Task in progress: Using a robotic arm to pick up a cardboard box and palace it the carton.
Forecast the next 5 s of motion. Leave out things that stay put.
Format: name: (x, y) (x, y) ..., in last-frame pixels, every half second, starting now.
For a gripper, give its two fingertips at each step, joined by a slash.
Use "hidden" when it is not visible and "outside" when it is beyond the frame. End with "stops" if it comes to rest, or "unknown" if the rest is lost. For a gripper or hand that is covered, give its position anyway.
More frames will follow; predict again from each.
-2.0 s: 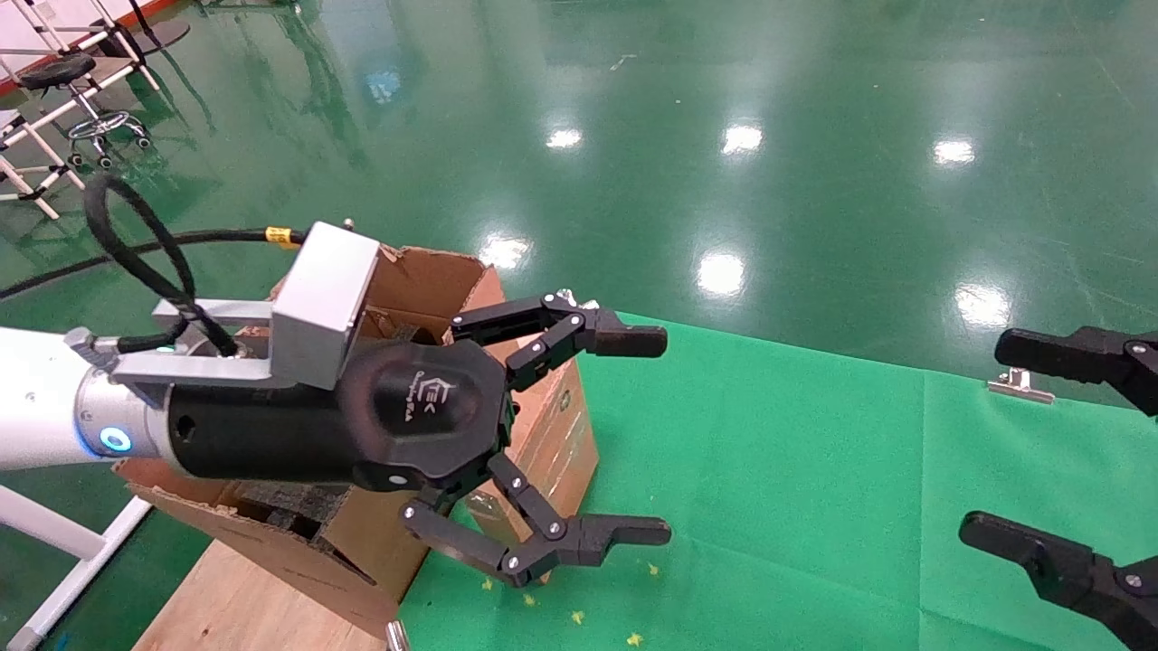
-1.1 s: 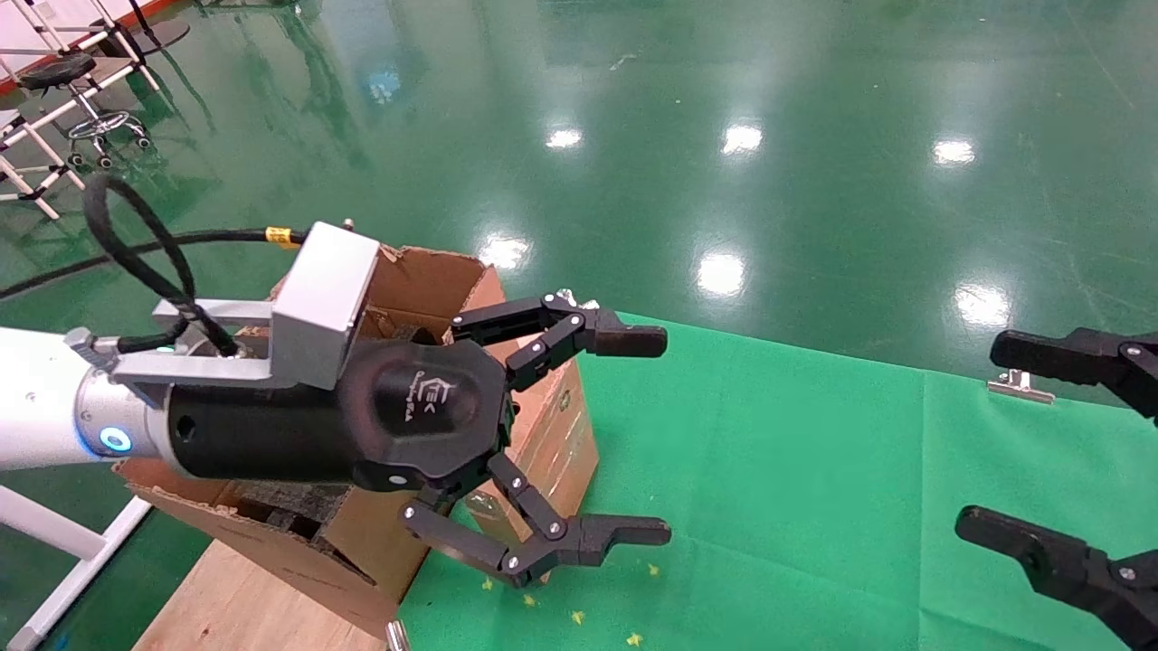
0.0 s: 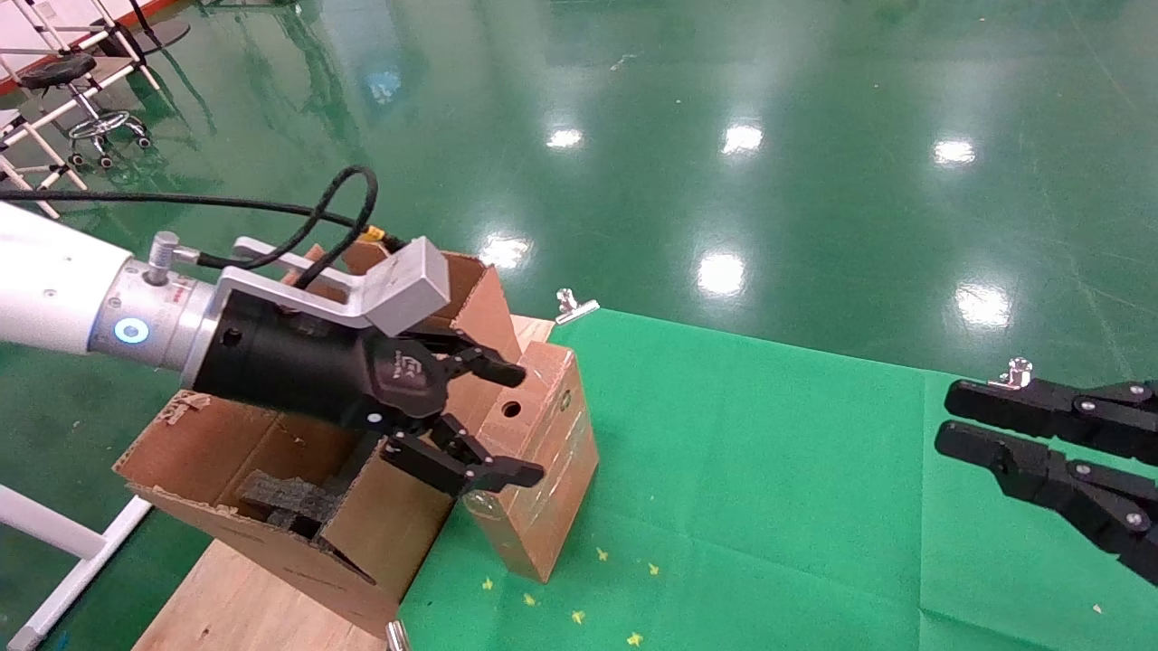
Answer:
small brown cardboard box: (527, 461) (527, 461) (527, 461) (527, 461) (527, 461) (536, 461) (548, 442) (444, 247) (318, 220) (254, 313) (253, 364)
robot's left gripper: (534, 476)/(530, 389) (523, 459)/(509, 388) (535, 438)/(507, 385) (533, 462)/(505, 410) (534, 473)/(508, 421) (535, 468)/(513, 426) (537, 426)/(527, 405) (449, 188)/(441, 180) (283, 214)/(275, 209) (237, 301)/(230, 298) (227, 349)/(220, 347)
robot's right gripper: (1117, 506)/(1130, 450) (1117, 481)/(1120, 470) (1118, 480)/(1120, 471) (1118, 480)/(1120, 471) (1117, 488)/(1123, 463) (1122, 526)/(1143, 436) (1145, 574)/outside outside stops

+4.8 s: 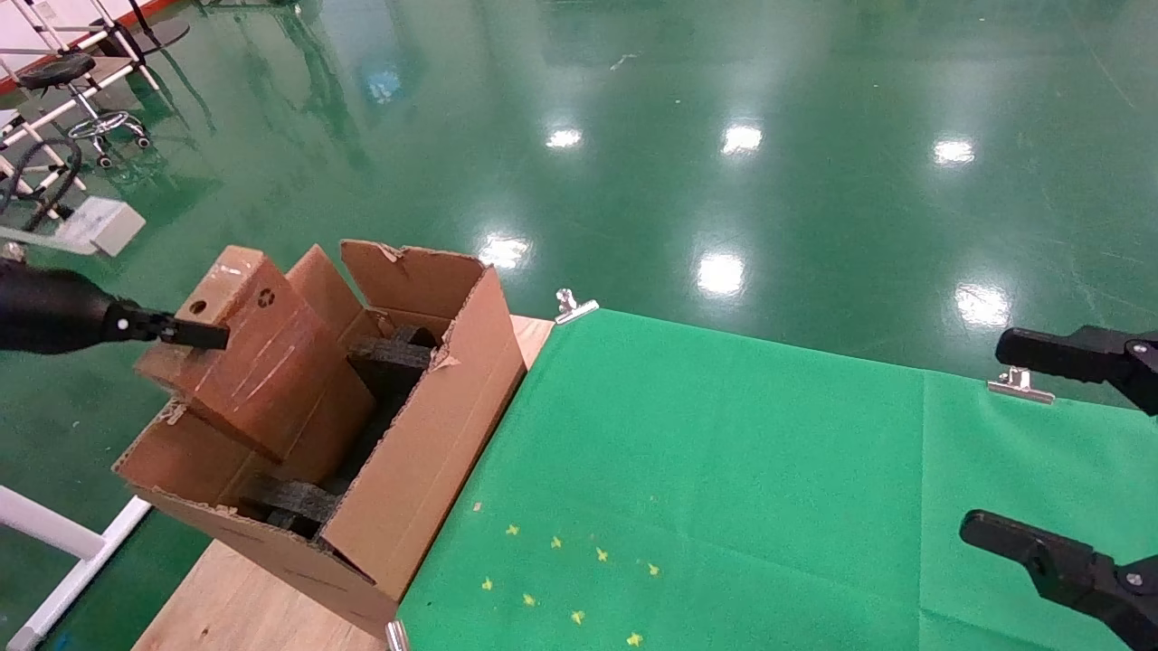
small brown cardboard box: (248, 354) (261, 378) (272, 394) (282, 408) (289, 419) (299, 431) (319, 445) (340, 458) stops
robot's left gripper: (230, 335)/(222, 332) (224, 360)/(217, 357) (244, 383)/(237, 381) (264, 401)/(258, 399) (280, 418)/(274, 416) (281, 423)/(274, 421) (286, 420)/(269, 413) (326, 354)/(289, 340) (442, 210)/(401, 206) (510, 166)/(478, 173) (552, 210)/(523, 194)

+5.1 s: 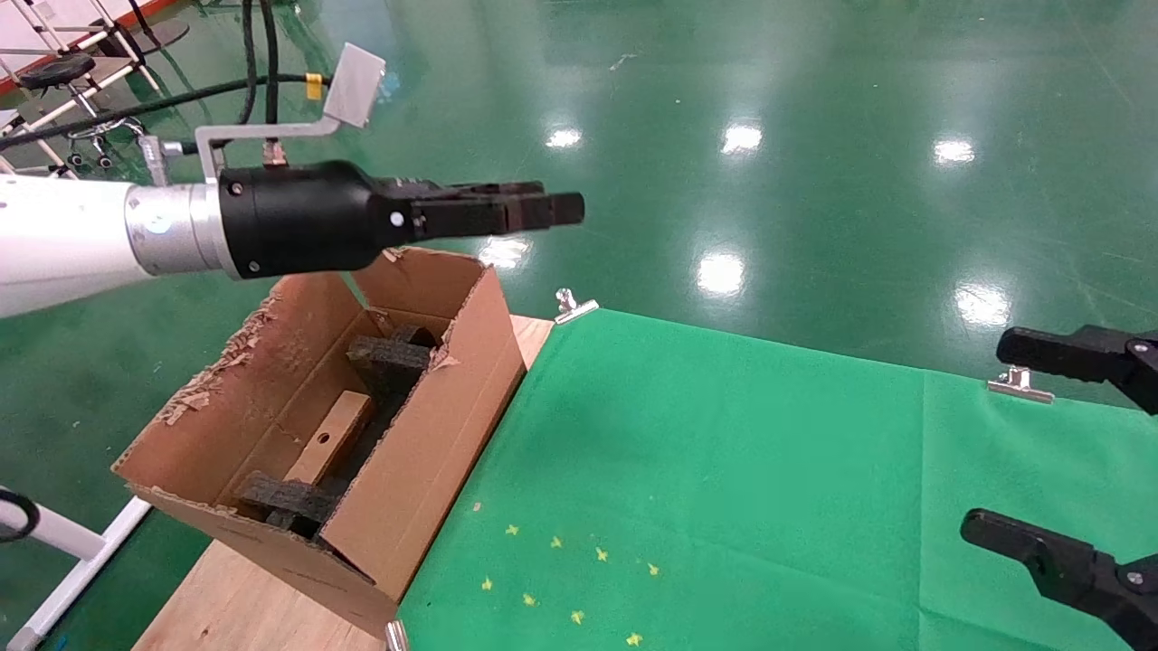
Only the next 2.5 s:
robot's left gripper: (561, 222)/(534, 200) (600, 295)/(580, 237) (625, 401)/(618, 296) (635, 543)/(644, 380) (635, 559)/(646, 390) (635, 548)/(645, 383)

